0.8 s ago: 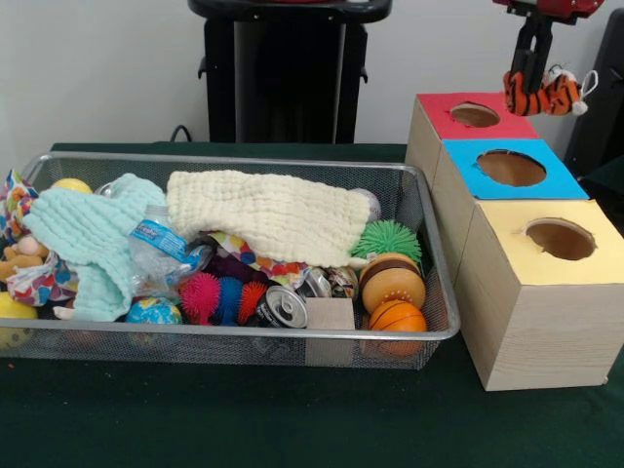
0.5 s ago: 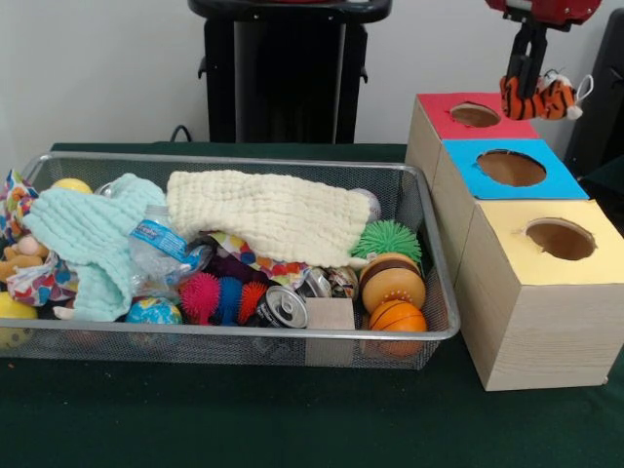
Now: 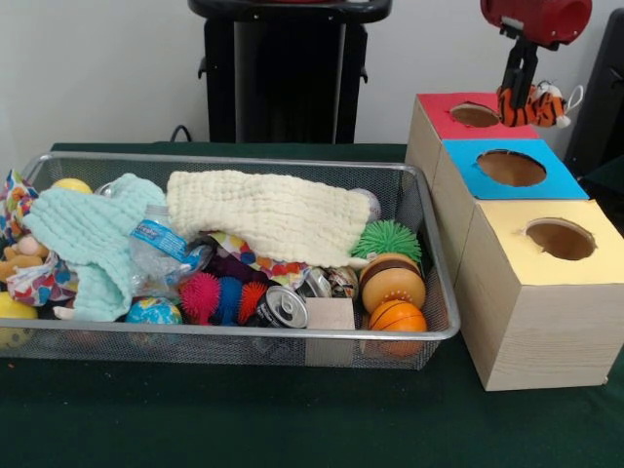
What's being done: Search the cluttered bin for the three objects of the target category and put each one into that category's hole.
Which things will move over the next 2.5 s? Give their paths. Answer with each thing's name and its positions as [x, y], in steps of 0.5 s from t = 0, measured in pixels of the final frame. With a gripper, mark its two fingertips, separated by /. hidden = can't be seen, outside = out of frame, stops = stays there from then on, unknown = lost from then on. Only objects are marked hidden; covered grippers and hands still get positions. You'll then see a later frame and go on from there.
orange striped plush tiger: [533, 106] [537, 106] [530, 102] [516, 99] [483, 110] [463, 118]
gripper: [507, 100]/[507, 100] [514, 100]/[514, 100] [509, 97]/[509, 97] [499, 94]/[499, 94] [462, 98]/[462, 98] [436, 117]/[433, 114]

